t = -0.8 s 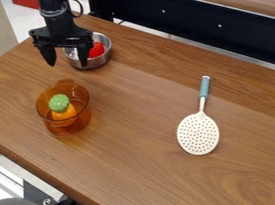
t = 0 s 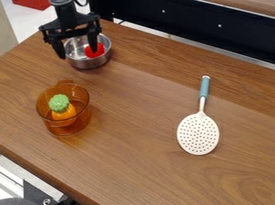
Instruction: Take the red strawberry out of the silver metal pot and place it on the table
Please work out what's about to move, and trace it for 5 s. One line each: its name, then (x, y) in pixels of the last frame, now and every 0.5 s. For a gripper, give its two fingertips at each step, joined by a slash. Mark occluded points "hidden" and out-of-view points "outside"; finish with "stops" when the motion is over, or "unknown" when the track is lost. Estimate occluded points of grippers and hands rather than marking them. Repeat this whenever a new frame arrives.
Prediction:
red strawberry: (95, 50) (95, 50) (95, 50) (94, 51) (94, 51) (95, 51) (93, 43) (87, 30) (95, 61) (124, 111) (145, 145)
black robot gripper: (63, 59)/(94, 52) (72, 50)/(98, 37) (77, 53)/(100, 39) (81, 59)/(104, 45) (83, 60)/(105, 48) (84, 60)/(105, 49) (83, 53)/(104, 41) (78, 42)/(99, 27) (81, 71)/(109, 59) (108, 118)/(141, 110) (128, 149)/(164, 148)

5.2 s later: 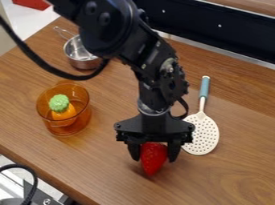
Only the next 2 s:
red strawberry: (153, 157) (146, 160) stops
black robot gripper: (136, 160)/(172, 162) (127, 161)/(168, 163) (128, 151)/(169, 152) (131, 129)/(172, 125) (140, 109)/(179, 102)

